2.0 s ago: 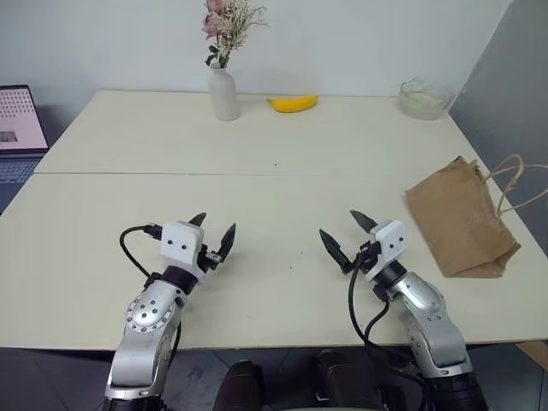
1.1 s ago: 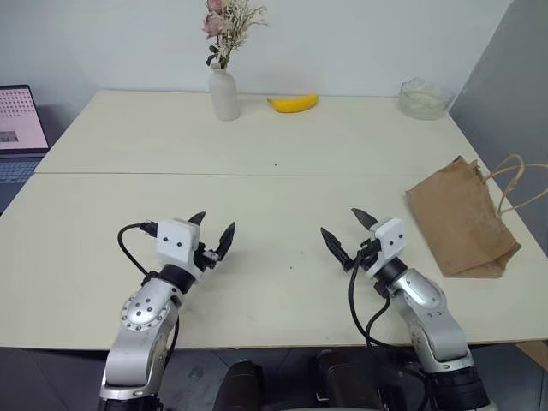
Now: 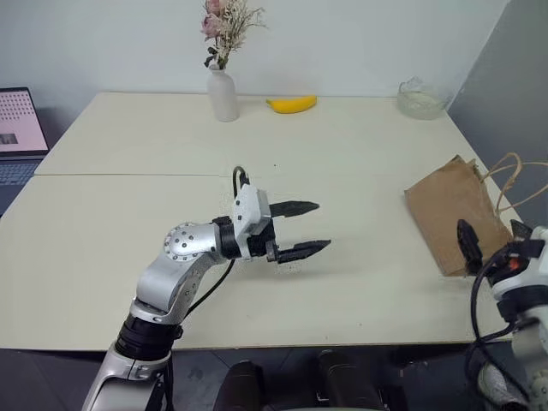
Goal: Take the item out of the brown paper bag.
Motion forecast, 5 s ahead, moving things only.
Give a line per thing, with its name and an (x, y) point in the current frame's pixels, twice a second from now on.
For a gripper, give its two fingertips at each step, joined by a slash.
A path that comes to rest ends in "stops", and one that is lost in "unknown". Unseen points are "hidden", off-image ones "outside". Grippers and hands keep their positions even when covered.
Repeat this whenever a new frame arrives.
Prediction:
brown paper bag: (463, 219) (463, 219) (463, 218) (462, 217) (456, 187) (360, 162) (290, 165) (291, 171) (296, 177) (301, 182) (301, 182)
left gripper: (319, 205)/(331, 241) (322, 214)/(330, 252) (322, 209)/(332, 247) (320, 205)/(331, 242) (288, 202)/(308, 231) (239, 211)/(266, 227) (218, 211)/(248, 225) (215, 210)/(245, 225) (215, 209)/(245, 224) (216, 207)/(246, 223) (234, 200)/(263, 220)
right gripper: (460, 219)/(511, 219) (481, 196)/(526, 198) (493, 183)/(519, 182) (505, 172)/(514, 170) (492, 121)/(497, 117) (376, 82)/(381, 78) (296, 98)/(301, 94) (295, 110)/(302, 105) (296, 122)/(306, 115) (291, 134)/(314, 121) (322, 167)/(352, 140)

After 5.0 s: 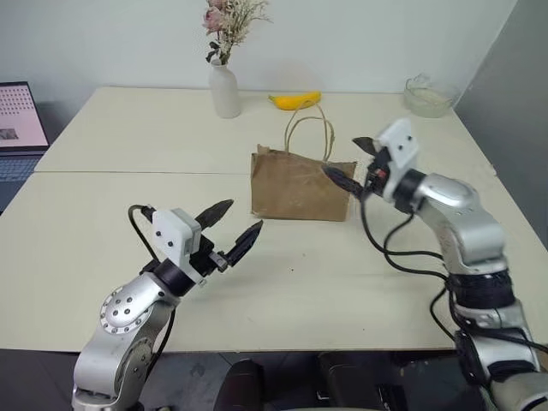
brown paper bag: (301, 182) (301, 182) (301, 182) (301, 191) (301, 195) (302, 182) (301, 188) (302, 208) (303, 242) stops
left gripper: (234, 200)/(263, 220) (224, 104)/(261, 129) (249, 112)/(275, 139) (259, 140)/(274, 169) (263, 152)/(273, 179) (255, 117)/(257, 121) (277, 152)/(278, 155) (268, 196)/(268, 200) (273, 247)/(272, 258) (276, 282)/(271, 311) (290, 295)/(283, 317)
right gripper: (322, 167)/(352, 140) (319, 220)/(345, 187) (322, 229)/(351, 199) (328, 239)/(356, 207) (333, 243)/(360, 212) (334, 243)/(360, 211) (333, 244)/(360, 212) (343, 246)/(369, 212) (351, 256)/(373, 218) (341, 296)/(353, 252) (342, 317)/(351, 270)

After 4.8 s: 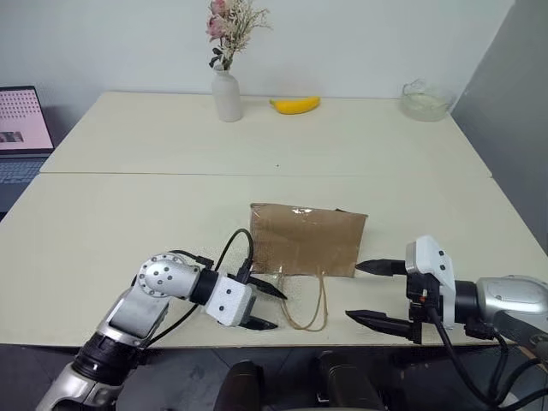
brown paper bag: (306, 242) (306, 242) (306, 242) (306, 240) (306, 240) (305, 229) (305, 219) (304, 220) (302, 220) (304, 220) (307, 222)
left gripper: (287, 298)/(278, 326) (294, 290)/(291, 304) (301, 276)/(301, 280) (301, 251)/(301, 255) (301, 251)/(301, 255) (299, 192)/(300, 196) (292, 129)/(294, 132) (298, 139)/(300, 142) (303, 146)/(305, 149) stops
right gripper: (345, 312)/(355, 266) (338, 324)/(347, 277) (326, 337)/(333, 288) (288, 340)/(296, 295) (286, 318)/(288, 305) (285, 310)/(286, 303) (286, 304)/(288, 297) (295, 297)/(300, 273) (292, 274)/(306, 238) (279, 250)/(291, 222) (273, 237)/(282, 214)

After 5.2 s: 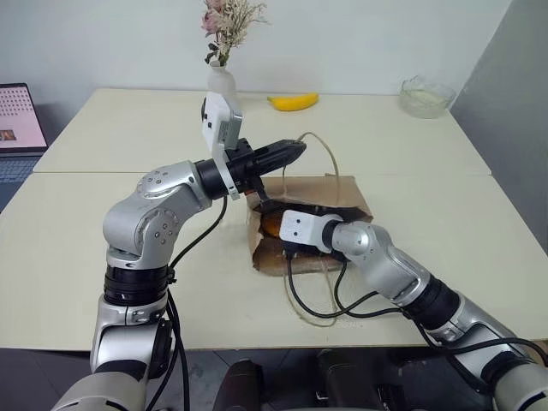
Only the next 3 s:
brown paper bag: (308, 223) (316, 217) (313, 205) (313, 205) (315, 201) (313, 196) (313, 193)
yellow-orange mango: (288, 223) (294, 223) (331, 190) (420, 190) (406, 212) stops
left gripper: (305, 143)/(307, 146) (298, 140)/(300, 144) (295, 140)/(296, 144) (292, 141)/(294, 145) (289, 138)/(293, 144) (262, 135)/(280, 150) (227, 138)/(258, 162)
right gripper: (272, 235)/(279, 214) (289, 236)/(294, 213) (329, 212)/(344, 173) (410, 204)/(427, 182) (389, 227)/(411, 200) (370, 217)/(397, 186) (360, 204)/(389, 176)

